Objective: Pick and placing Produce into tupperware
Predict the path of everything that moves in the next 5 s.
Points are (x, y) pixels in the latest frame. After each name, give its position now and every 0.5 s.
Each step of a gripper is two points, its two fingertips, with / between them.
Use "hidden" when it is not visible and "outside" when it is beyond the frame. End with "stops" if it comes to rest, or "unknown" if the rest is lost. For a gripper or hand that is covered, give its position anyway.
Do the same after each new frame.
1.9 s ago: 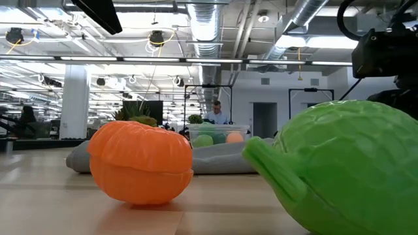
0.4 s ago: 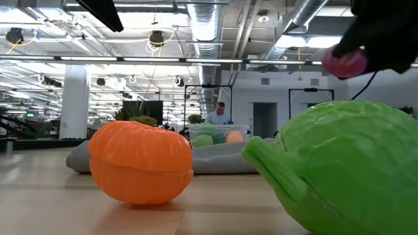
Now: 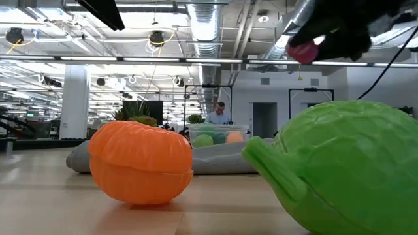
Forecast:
pink toy onion: (303, 50) (274, 56) (257, 71) (236, 92) (228, 113) (226, 120) (225, 123) (224, 128) (222, 130) (220, 130) (218, 132)
robot's left gripper: (117, 30)/(123, 30) (118, 29)/(125, 29) (120, 27)/(128, 27) (121, 25)/(132, 24) (122, 22)/(137, 19) (122, 21)/(137, 18) (122, 21)/(138, 18) (122, 21)/(138, 18) (121, 21)/(136, 19) stops
robot's right gripper: (295, 46)/(303, 62) (264, 53)/(275, 63) (249, 65)/(259, 74) (228, 91)/(238, 99) (220, 111)/(231, 117) (216, 119)/(228, 123) (216, 118)/(227, 123) (218, 127)/(231, 132) (213, 125)/(225, 130) stops

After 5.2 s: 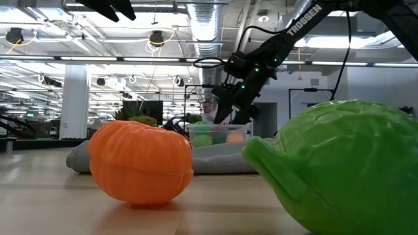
robot's right gripper: (215, 123)/(228, 129) (215, 110)/(230, 117) (234, 72)/(245, 81) (259, 55)/(269, 67) (296, 60)/(301, 76) (344, 50)/(329, 74) (397, 86)/(356, 105) outside/(350, 116) (417, 112)/(335, 105) (408, 134)/(324, 123) (415, 147)/(328, 133)

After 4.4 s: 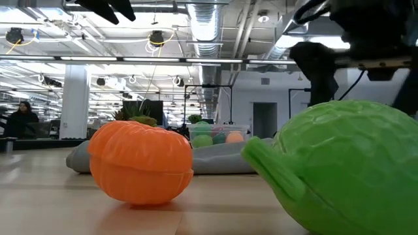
robot's right gripper: (394, 125)/(318, 115) (413, 141)/(327, 129) (404, 151)/(322, 137) (409, 150)/(324, 138) (406, 148)/(321, 136) outside/(328, 158) (407, 171)/(337, 161) (414, 173)/(349, 166) (406, 171)/(352, 166) outside/(367, 168) (399, 160)/(342, 162)

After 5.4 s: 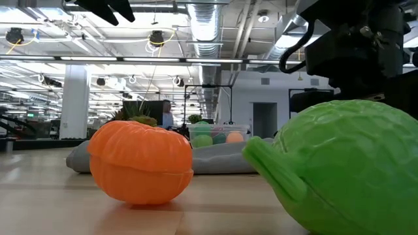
yellow toy corn: hidden hidden hidden hidden hidden hidden (298, 53) (283, 39) (278, 36) (279, 49) (270, 68)
robot's left gripper: (118, 25)/(133, 22) (118, 25)/(133, 22) (118, 25)/(133, 22) (118, 25)/(133, 22) (118, 25)/(133, 22) (119, 24)/(133, 21) (120, 23)/(134, 20) (120, 22)/(135, 19) (121, 22)/(137, 18) (123, 21)/(139, 17) (128, 19)/(145, 13)
robot's right gripper: (402, 163)/(345, 164) (399, 163)/(344, 164) (392, 162)/(347, 164) (390, 163)/(350, 165) (377, 151)/(343, 158) (326, 95)/(311, 109) (294, 50)/(290, 65) (274, 31)/(274, 43) (269, 31)/(271, 42) (269, 46)/(272, 57) (266, 57)/(269, 68)

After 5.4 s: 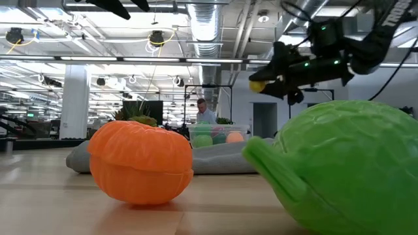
yellow toy corn: (258, 84) (251, 95) (245, 105) (238, 116) (236, 122) (233, 128) (231, 131) stops
robot's left gripper: (130, 19)/(148, 11) (130, 19)/(148, 11) (130, 19)/(148, 11) (128, 39)/(148, 30) (130, 45)/(150, 36) (130, 45)/(150, 36) (129, 47)/(147, 38) (120, 55)/(131, 45) (114, 41)/(104, 15) (108, 62)/(37, 14) (134, 67)/(61, 21)
robot's right gripper: (251, 77)/(256, 88) (226, 94)/(232, 103) (228, 109)/(236, 115) (230, 113)/(238, 119) (230, 113)/(238, 120) (227, 110)/(234, 117) (236, 72)/(239, 82) (268, 51)/(264, 68) (295, 41)/(288, 63) (314, 26)/(303, 55) (349, 19)/(333, 54)

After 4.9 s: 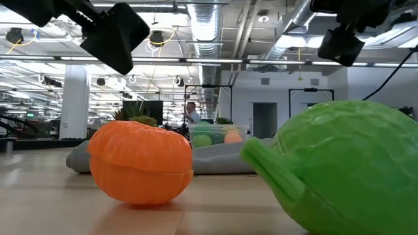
orange toy pumpkin: (141, 163) (141, 163) (141, 163) (141, 163) (141, 163) (141, 163) (141, 163) (143, 162) (155, 159) stops
robot's left gripper: (129, 69)/(55, 23) (151, 54)/(79, 11) (181, 78)/(131, 32) (182, 98)/(128, 62) (186, 96)/(131, 67) (192, 112)/(125, 92) (194, 116)/(117, 101) (198, 169)/(113, 186) (204, 174)/(142, 195) (195, 180)/(132, 201) (190, 181)/(140, 198)
robot's right gripper: (344, 23)/(328, 56) (371, 6)/(350, 44) outside/(402, 11) outside outside outside outside outside outside outside outside

